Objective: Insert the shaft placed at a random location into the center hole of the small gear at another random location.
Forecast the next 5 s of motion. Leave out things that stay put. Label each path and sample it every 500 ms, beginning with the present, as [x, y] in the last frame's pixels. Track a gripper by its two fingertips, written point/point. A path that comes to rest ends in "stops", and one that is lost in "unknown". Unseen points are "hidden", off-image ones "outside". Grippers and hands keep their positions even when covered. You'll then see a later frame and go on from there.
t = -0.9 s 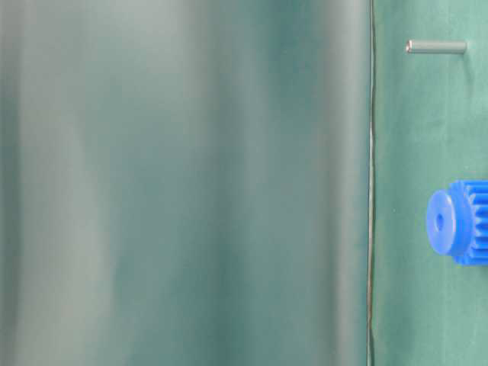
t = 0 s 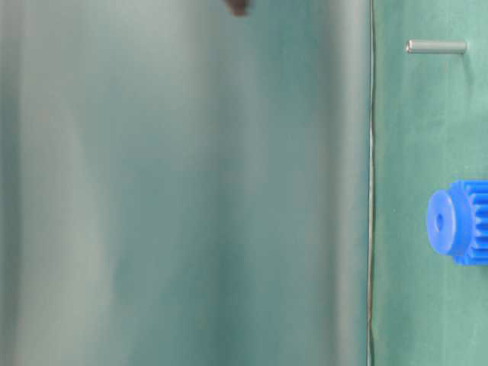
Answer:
silver metal shaft: [436, 47] [436, 47] [436, 47] [436, 47] [412, 48] [378, 49] [376, 82] [385, 159] [393, 193] [400, 214] [409, 221]
black robot gripper: [241, 14]/[235, 9] [344, 39]/[328, 33] [426, 58]/[404, 52] [420, 59]/[410, 55] [391, 60]/[386, 57] [359, 60]/[355, 58] [357, 93]/[353, 91] [364, 172]/[360, 169] [370, 206]/[366, 203] [375, 227]/[371, 224] [386, 239]/[382, 235]

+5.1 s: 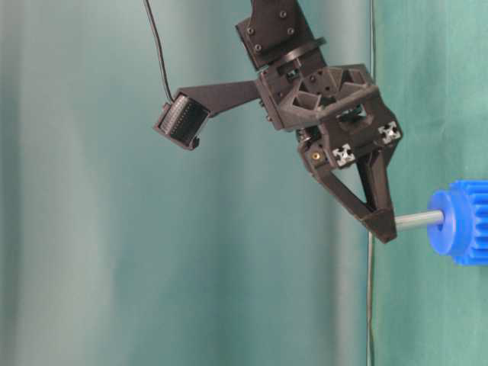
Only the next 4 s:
silver metal shaft: [412, 221] [392, 225] [410, 225] [439, 226] hidden hidden hidden hidden [459, 225]
black robot gripper: [389, 241]/[384, 237] [369, 242]/[365, 239] [388, 243]/[383, 239] [418, 244]/[412, 239] [426, 246]/[412, 237] [433, 248]/[412, 234] [433, 245]/[406, 229] [397, 222]/[373, 208] [361, 199]/[341, 187]

